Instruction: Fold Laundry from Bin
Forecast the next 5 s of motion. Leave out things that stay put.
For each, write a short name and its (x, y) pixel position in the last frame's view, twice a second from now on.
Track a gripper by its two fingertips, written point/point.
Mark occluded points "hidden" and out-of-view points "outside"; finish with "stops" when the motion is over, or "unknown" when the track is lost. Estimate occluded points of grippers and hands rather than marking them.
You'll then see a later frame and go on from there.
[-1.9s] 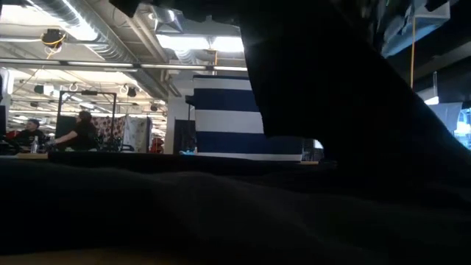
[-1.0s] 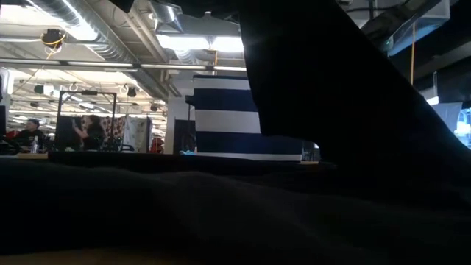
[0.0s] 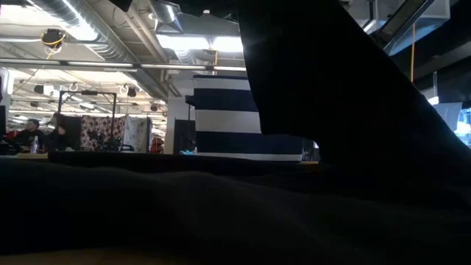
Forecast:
black garment: (272, 166) (273, 162) (272, 158) (257, 156) (231, 161) (211, 167) (186, 167) (169, 169) (169, 181) stops
robot's left gripper: outside outside outside outside outside outside outside outside outside outside (8, 35)/outside
robot's right gripper: (323, 163)/(337, 166) (330, 164)/(331, 165) (314, 138)/(315, 138) (281, 95)/(281, 95) (269, 79)/(269, 79) (246, 77)/(246, 77) (218, 72)/(218, 72) (212, 90)/(212, 90) (212, 90)/(212, 90) (209, 87)/(214, 92) (230, 81)/(239, 91)

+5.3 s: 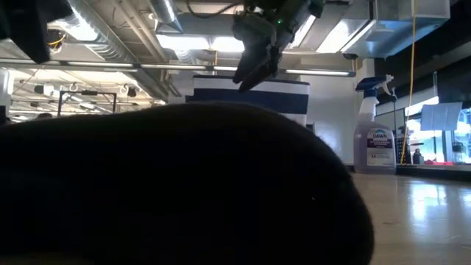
black garment: (169, 184) (169, 184) (169, 184) (171, 185) (172, 187) (175, 190) (177, 193) (177, 193) (168, 185) (162, 180) (162, 180)
robot's left gripper: (42, 62)/outside (66, 112)/(42, 103) (60, 137)/(41, 129) (31, 180)/outside outside outside (30, 154)/outside (41, 177)/(4, 163) outside (42, 106)/outside (114, 160)/(89, 155)
robot's right gripper: (234, 83)/(240, 93) (232, 114)/(235, 123) (214, 142)/(218, 150) (201, 150)/(207, 160) (210, 163)/(220, 168) (213, 160)/(223, 165) (213, 149)/(220, 158) (212, 160)/(221, 164) (216, 162)/(228, 165) (220, 163)/(230, 168) (281, 129)/(264, 152)

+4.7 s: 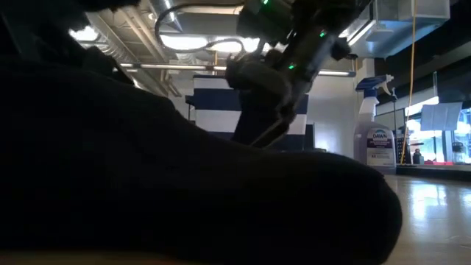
black garment: (162, 180) (162, 180) (162, 180) (162, 180) (162, 180) (163, 179) (166, 179) (168, 170) (169, 160) (163, 180) (162, 185)
robot's left gripper: (85, 154)/(51, 145) (133, 159)/(112, 155) (139, 156)/(129, 155) (178, 164)/(173, 162) (183, 171)/(179, 168) (194, 187)/(192, 185) (199, 185)/(199, 184) (203, 183)/(205, 182) (204, 182)/(206, 181) (203, 183)/(204, 183) (203, 174)/(204, 172)
robot's right gripper: (233, 156)/(241, 161) (273, 56)/(245, 113) (233, 40)/(217, 102) (205, 24)/(188, 109) (187, 55)/(178, 133) (191, 84)/(182, 148) (194, 193)/(195, 198) (236, 153)/(237, 153) (274, 129)/(274, 129) (358, 163)/(347, 167) (374, 113)/(340, 133)

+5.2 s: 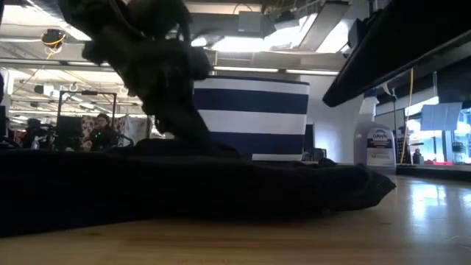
robot's left gripper: (208, 143)/(209, 139) (166, 98)/(163, 90) (155, 98)/(151, 90) (189, 135)/(188, 130) (202, 163)/(203, 160) (206, 167)/(206, 164) stops
robot's right gripper: (341, 93)/(328, 106) (324, 145)/(317, 142) (418, 171)/(374, 166) (400, 202)/(354, 196) (416, 178)/(359, 179) (380, 160)/(333, 167) (389, 176)/(338, 182) (384, 191)/(366, 191) (394, 190)/(382, 191) (375, 173)/(355, 181) (375, 165)/(342, 179)

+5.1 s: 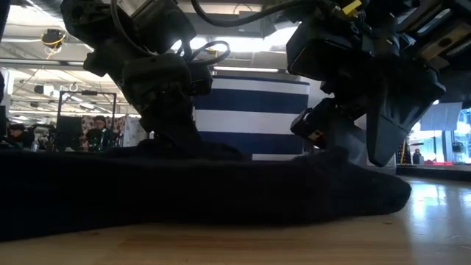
black garment: (169, 190) (171, 191) (173, 193) (176, 195) (177, 196) (175, 194) (150, 189) (149, 188) (160, 182) (168, 177) (162, 192)
robot's left gripper: (207, 165)/(208, 162) (207, 165)/(208, 162) (207, 165)/(208, 162) (207, 165)/(208, 162) (207, 165)/(208, 162) (207, 165)/(208, 162) (207, 165)/(208, 162) (197, 174)/(198, 172) (191, 178)/(192, 176) stops
robot's right gripper: (379, 166)/(345, 180) (377, 167)/(342, 179) (392, 197)/(354, 208) (419, 175)/(375, 194) (452, 190)/(395, 204) (395, 203)/(390, 204) (335, 183)/(335, 183) (331, 146)/(331, 146) (327, 121)/(327, 121) (356, 131)/(356, 131) (432, 162)/(431, 159)

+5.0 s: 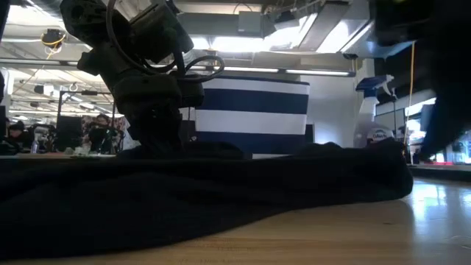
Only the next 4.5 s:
robot's left gripper: (189, 179)/(189, 178) (186, 143)/(186, 140) (34, 88)/(14, 75) outside outside outside outside outside outside outside
robot's right gripper: (432, 162)/(431, 159) (361, 115)/(369, 116) (282, 127)/(292, 132) (263, 119)/(273, 125) (262, 119)/(273, 124) (262, 119)/(273, 124) (262, 119)/(273, 124) (263, 120)/(274, 125) (263, 120)/(274, 125) (268, 92)/(266, 98)

